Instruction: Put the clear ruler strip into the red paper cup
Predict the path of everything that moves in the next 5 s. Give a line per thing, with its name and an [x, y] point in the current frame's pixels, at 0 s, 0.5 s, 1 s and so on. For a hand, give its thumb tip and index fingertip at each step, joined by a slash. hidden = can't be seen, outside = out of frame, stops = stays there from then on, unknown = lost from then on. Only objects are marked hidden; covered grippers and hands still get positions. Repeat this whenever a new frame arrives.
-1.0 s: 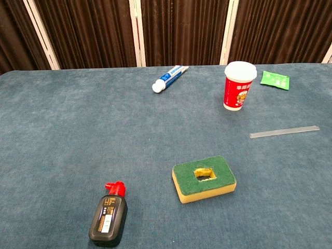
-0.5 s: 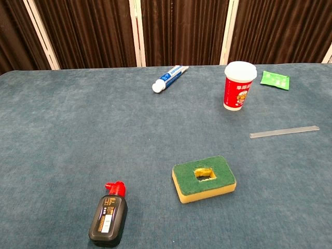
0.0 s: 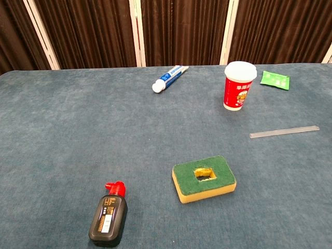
clear plastic strip: [284, 132] [284, 132] [284, 132] [284, 132] [284, 132] [284, 132] [284, 132] [283, 122] [278, 72] [268, 13] [259, 7]
five-fingered robot hand: outside outside [301, 118]/[295, 104] [288, 127]/[285, 116] [283, 133]/[280, 124] [274, 138]/[273, 129] [270, 136]/[269, 131] [269, 124]/[267, 118] [270, 83]/[265, 76] outside outside

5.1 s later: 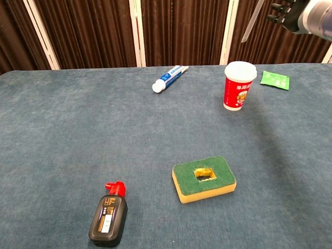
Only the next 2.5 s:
clear plastic strip: [258, 9] [259, 21] [260, 29] [261, 34] [259, 38] [244, 76]
five-fingered robot hand: outside [269, 4]/[268, 1] [269, 14]/[267, 6] [268, 26]/[267, 18] [262, 37]/[261, 29] [258, 44]/[255, 36]

